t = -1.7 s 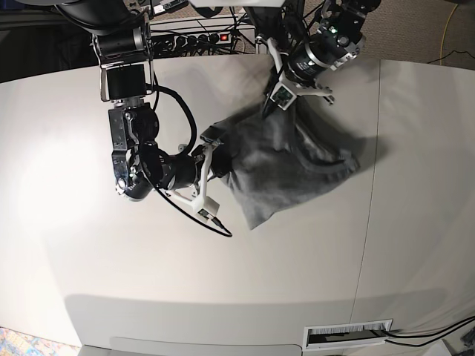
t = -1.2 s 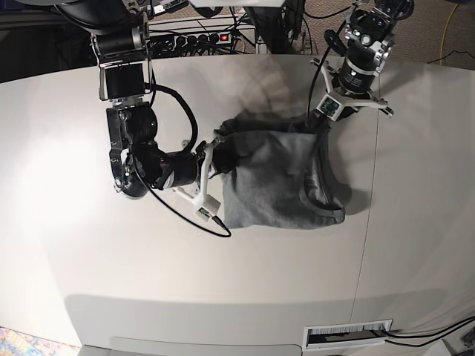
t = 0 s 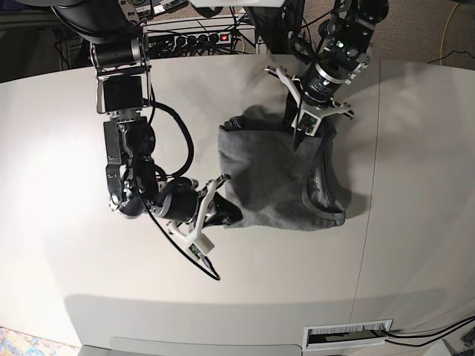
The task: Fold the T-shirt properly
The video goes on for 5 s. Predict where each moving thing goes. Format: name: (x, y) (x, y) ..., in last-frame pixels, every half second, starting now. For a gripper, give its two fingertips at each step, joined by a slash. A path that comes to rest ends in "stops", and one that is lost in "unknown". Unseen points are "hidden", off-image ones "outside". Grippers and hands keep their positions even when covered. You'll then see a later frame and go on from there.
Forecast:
gray T-shirt: (282, 177) (289, 179) (295, 180) (300, 182) (305, 183) (307, 185) (308, 187) (309, 189) (307, 185) stops
robot's left gripper: (287, 129)/(286, 128) (304, 136)/(303, 136) (334, 157)/(334, 157) (341, 176)/(340, 176) (343, 180)/(343, 180) (366, 224)/(366, 224) (400, 238)/(400, 237) (328, 236)/(328, 236) (323, 217)/(323, 217) (305, 223)/(305, 223) (287, 204)/(286, 204)
robot's right gripper: (237, 206)/(237, 206) (224, 191)/(224, 192) (227, 176)/(226, 176) (213, 219)/(213, 219) (240, 187)/(240, 188) (262, 154)/(262, 154) (262, 157)/(262, 157) (251, 165)/(251, 165) (254, 162)/(253, 162) (246, 169)/(246, 170) (231, 206)/(231, 206)

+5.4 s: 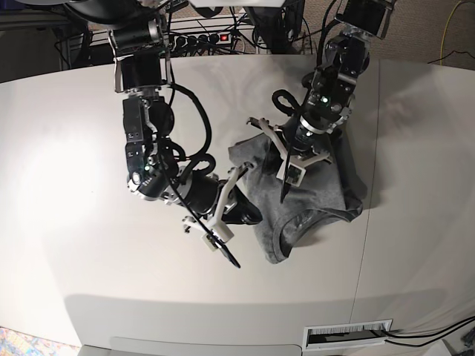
gray T-shirt: (301, 188) (301, 188) (301, 188) (327, 198) (361, 206) (369, 204) (379, 202) (386, 200) stops
robot's left gripper: (267, 174)/(266, 174) (258, 182)/(257, 181) (272, 186)/(271, 186) (300, 185)/(299, 185) (342, 193)/(341, 192) (365, 191)/(364, 190) (370, 187)/(369, 187) (359, 197)/(358, 197) (351, 164)/(350, 163) (353, 101)/(352, 100) (352, 41)/(352, 41)
robot's right gripper: (254, 210)/(254, 210) (234, 224)/(234, 224) (160, 224)/(159, 225) (143, 218)/(143, 218) (142, 213)/(142, 214) (142, 213)/(142, 213) (137, 214)/(136, 214) (137, 215)/(136, 216) (126, 177)/(126, 177) (98, 108)/(98, 108) (104, 25)/(103, 25)

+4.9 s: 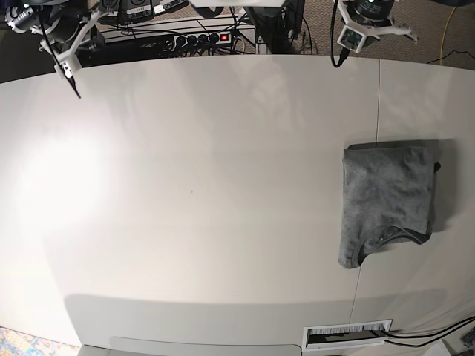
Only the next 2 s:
robot's left gripper: (355, 51)/(354, 51) (350, 4)/(350, 3) outside outside (306, 6)/(305, 6)
robot's right gripper: (102, 37)/(102, 37) outside outside outside (185, 2)/(184, 2)

